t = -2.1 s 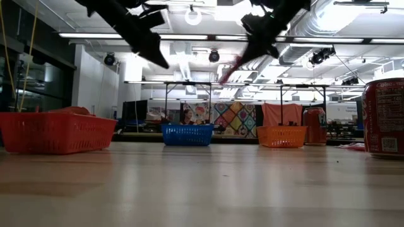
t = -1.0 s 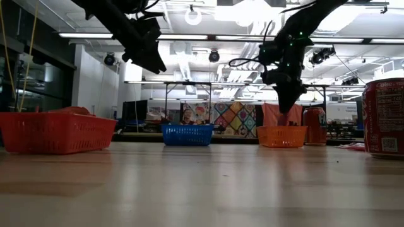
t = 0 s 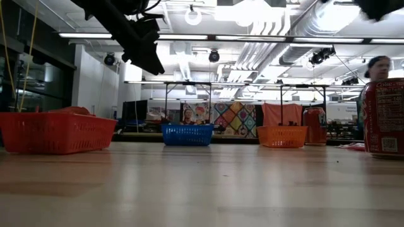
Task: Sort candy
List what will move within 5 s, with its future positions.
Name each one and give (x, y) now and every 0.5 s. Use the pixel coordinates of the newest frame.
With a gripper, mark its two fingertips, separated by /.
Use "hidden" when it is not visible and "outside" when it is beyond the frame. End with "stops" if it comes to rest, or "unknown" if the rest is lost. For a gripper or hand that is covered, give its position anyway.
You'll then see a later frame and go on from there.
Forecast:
robot's left gripper: (158, 74)/(163, 73) (166, 70)/(169, 66) (182, 40)/(184, 24) (176, 19)/outside (148, 20)/(150, 0) (148, 24)/(151, 5) (147, 19)/(149, 1) outside outside stops
robot's right gripper: outside/(381, 20) outside outside outside outside outside outside outside outside outside outside

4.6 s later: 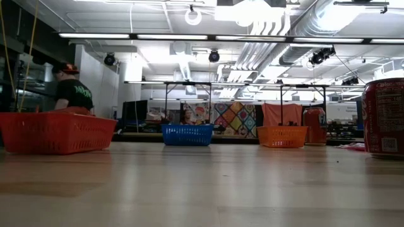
orange and white candy packet: hidden hidden hidden (69, 85) (57, 103) (49, 106) (44, 108) (40, 109) (37, 109) stops
pink candy packet: (357, 146) (357, 146) (357, 146) (357, 146) (357, 146) (357, 146) (357, 146) (357, 146) (357, 146) (357, 142) (356, 136)
robot's left gripper: outside outside outside (70, 76)/(70, 76) (50, 104)/(50, 104) (61, 93)/(58, 81) (103, 62)/(104, 49) (138, 38)/(143, 24) (164, 33)/(171, 17) (163, 28)/(169, 13) (157, 21)/(162, 6)
robot's right gripper: outside outside outside (262, 18)/(262, 24) (305, 24)/(307, 34) (299, 23)/(308, 36) (297, 51)/(311, 55) (347, 117)/(366, 112) (347, 139)/(363, 134) (346, 141)/(359, 136) (356, 155)/(365, 150)

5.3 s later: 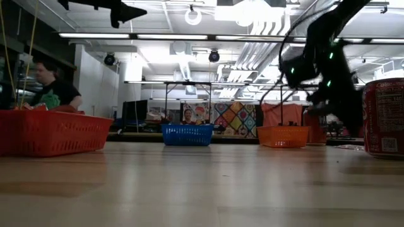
pink candy packet: (355, 132) (275, 57) (275, 93) hidden hidden hidden hidden hidden hidden hidden hidden
robot's left gripper: (148, 12)/outside (159, 38)/(165, 25) (169, 6)/outside outside outside (165, 1)/outside stops
robot's right gripper: (358, 137)/(359, 136) (268, 56)/(268, 56) (269, 91)/(269, 91) (270, 129)/(271, 129) (261, 112)/(273, 117) (277, 51)/(288, 63) outside outside outside outside (368, 9)/(368, 9)

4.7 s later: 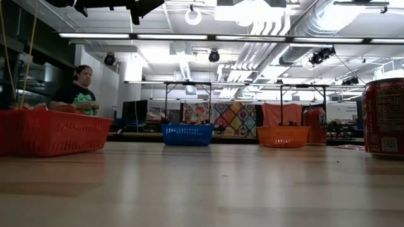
pink candy packet: (350, 147) (350, 147) (350, 147) (350, 147) (350, 147) (350, 147) (350, 147) (350, 147) (351, 147) (331, 127) (306, 102)
robot's left gripper: (165, 1)/outside (164, 0)/outside (163, 3)/outside (163, 5)/outside (163, 10)/outside (164, 14)/outside stops
robot's right gripper: outside (260, 56)/(260, 56) (263, 65)/(263, 65) (282, 118)/(282, 118) (280, 134)/(280, 134) (273, 111)/(283, 113) (309, 93)/(322, 92) (341, 135)/(358, 131) (345, 151)/(363, 147) (355, 153)/(356, 153) (333, 115)/(333, 115)

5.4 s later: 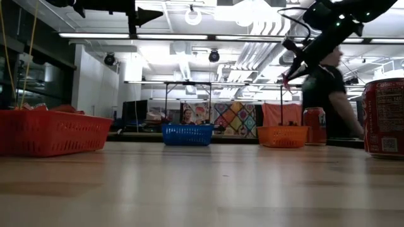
pink candy packet: (286, 83) (284, 105) hidden hidden hidden hidden hidden hidden hidden hidden hidden
robot's right gripper: (285, 81)/(285, 81) (277, 97)/(277, 97) (285, 130)/(285, 130) (282, 132)/(288, 133) (264, 85)/(273, 91) (250, 23)/(254, 41) outside outside outside outside outside

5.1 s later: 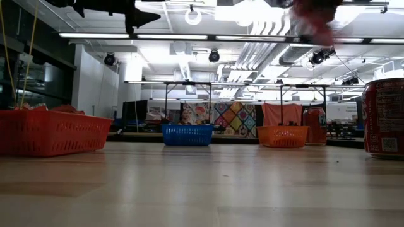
pink candy packet: (316, 23) (261, 51) (269, 91) (270, 124) hidden hidden hidden hidden hidden hidden hidden
robot's left gripper: (161, 16)/(165, 1) (162, 17)/outside (163, 16)/outside (163, 15)/outside (163, 15)/outside (163, 17)/outside (163, 19)/(166, 1) (163, 22)/(166, 4) (163, 24)/(166, 6) (163, 25)/(166, 7) (162, 28)/(166, 11)
robot's right gripper: (320, 9)/(320, 10) (261, 50)/(261, 50) (269, 88)/(269, 88) (273, 126)/(273, 126) (271, 120)/(278, 122) (260, 43)/(265, 54) outside/(318, 7) outside outside outside outside

